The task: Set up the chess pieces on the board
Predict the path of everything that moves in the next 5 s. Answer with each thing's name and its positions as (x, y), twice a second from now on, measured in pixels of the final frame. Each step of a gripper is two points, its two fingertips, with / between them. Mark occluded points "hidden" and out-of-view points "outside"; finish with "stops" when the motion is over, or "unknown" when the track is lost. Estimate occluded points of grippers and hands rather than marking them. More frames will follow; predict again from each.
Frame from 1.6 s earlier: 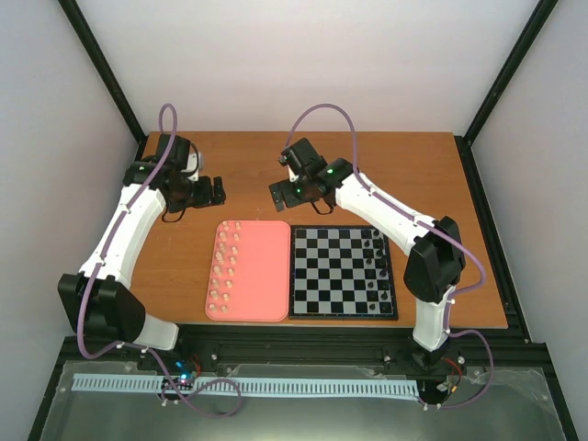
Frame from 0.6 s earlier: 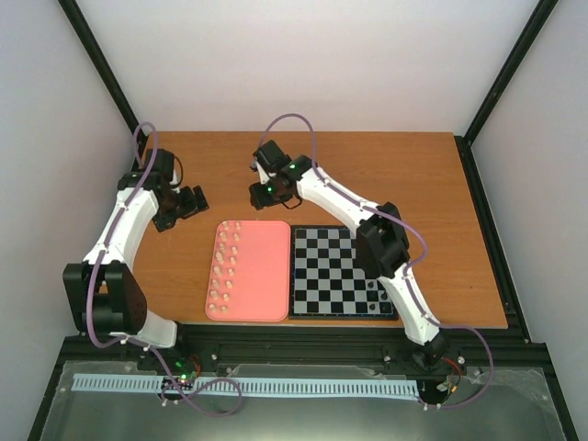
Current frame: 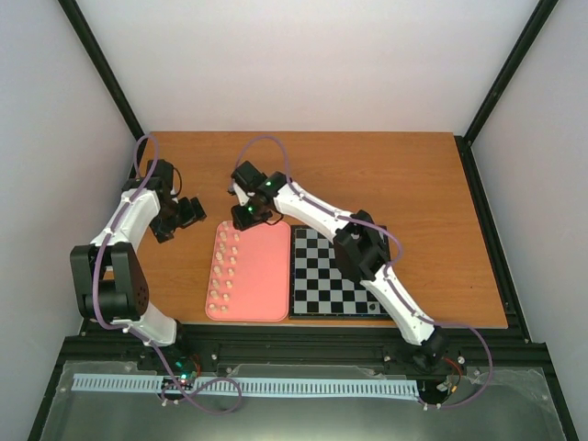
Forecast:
robot's right gripper: (235, 227)/(246, 223) (235, 225)/(245, 221) (232, 225)/(244, 220) (233, 226)/(243, 222) (236, 224)/(238, 223) (241, 222)/(243, 221) (296, 217)/(299, 216) (309, 226)/(311, 226) stops

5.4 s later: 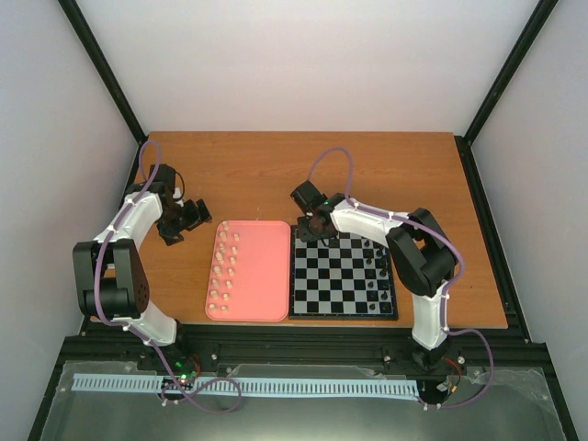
white chess rook: (225, 225) (225, 225) (225, 225) (225, 225) (225, 225) (225, 225) (225, 225) (225, 225) (225, 225) hidden (300, 227)
robot's left gripper: (183, 238)/(211, 220) (183, 238)/(210, 220) (168, 240)/(192, 218) (177, 230)/(198, 216) (206, 223)/(226, 219) (221, 220)/(237, 218) (222, 223)/(233, 222) (224, 226)/(230, 226) (223, 226)/(227, 226) (270, 221)/(274, 221) (299, 226)/(302, 226)
robot's right gripper: (306, 233)/(320, 231) (273, 206)/(290, 202) (231, 220)/(243, 216) (243, 219)/(256, 215) (315, 170)/(331, 169) (330, 178)/(346, 178) (331, 179)/(348, 178) (334, 181)/(351, 180) (338, 181)/(355, 181) (345, 182)/(362, 182) (356, 180)/(373, 180)

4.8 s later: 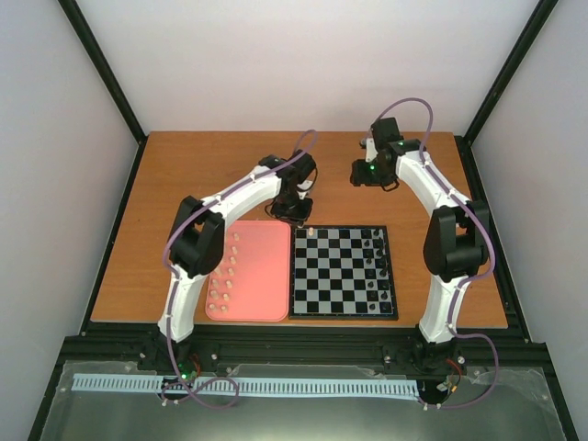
white chess pawn: (236, 236) (236, 236) (236, 236) (236, 236) (236, 236) (236, 236) (236, 236) (236, 236) (237, 236) (238, 237) (279, 233)
robot's left gripper: (297, 224)/(301, 225) (298, 229)/(301, 230) (298, 231)/(302, 232) (297, 232)/(303, 234) (292, 230)/(310, 234) (266, 209)/(284, 211) (234, 231)/(249, 232) (232, 234)/(246, 235) (235, 237)/(241, 237) (237, 237)/(240, 237) (287, 229)/(290, 229)

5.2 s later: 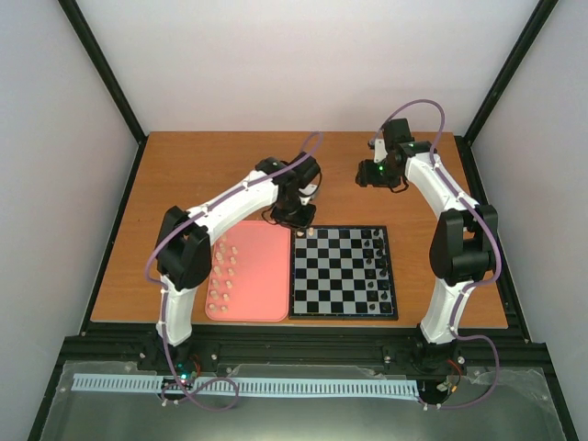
white chess pawn: (300, 231) (309, 242) stops
robot's left gripper: (300, 230)/(303, 231) (309, 242)/(312, 243) (312, 241)/(314, 242) (311, 241)/(314, 242) (311, 241)/(317, 243) (311, 238)/(323, 243) (253, 217)/(268, 218) (216, 233)/(229, 231) (217, 237)/(229, 236) stops

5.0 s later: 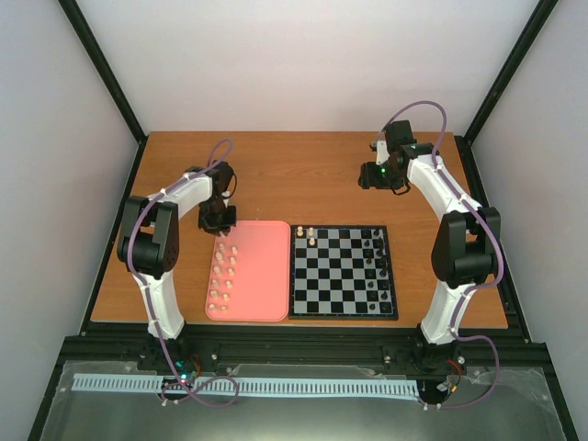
white chess knight: (222, 233) (258, 224) (289, 240) (296, 242) stops
robot's left gripper: (220, 234)/(225, 234) (256, 224)/(261, 225) (289, 241)/(294, 242) (297, 239)/(302, 240) (299, 244)/(304, 245) (297, 244)/(306, 246) (294, 243)/(309, 247) (287, 231)/(305, 236) (224, 240)/(240, 240) (231, 242)/(242, 242) (232, 248)/(241, 248)

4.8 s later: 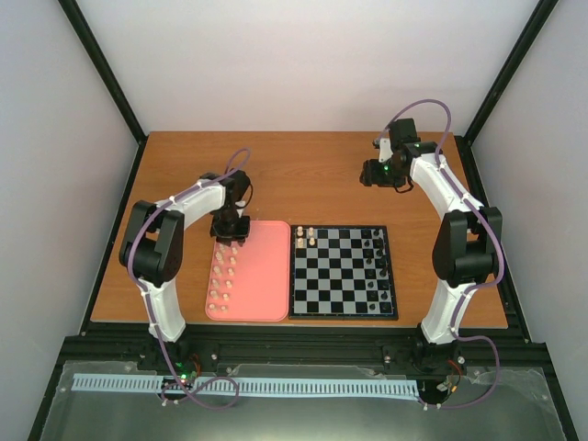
white chess pawn: (234, 250) (234, 250) (237, 247) (254, 245) (297, 250) (311, 251) stops
robot's left gripper: (232, 245)/(242, 245) (234, 250)/(239, 250) (237, 247)/(241, 247) (261, 241)/(264, 242) (307, 245)/(310, 246) (314, 253)/(317, 254) (314, 249)/(317, 251) (312, 251)/(315, 252) (310, 249)/(316, 252) (307, 247)/(319, 254) (314, 224)/(327, 230)

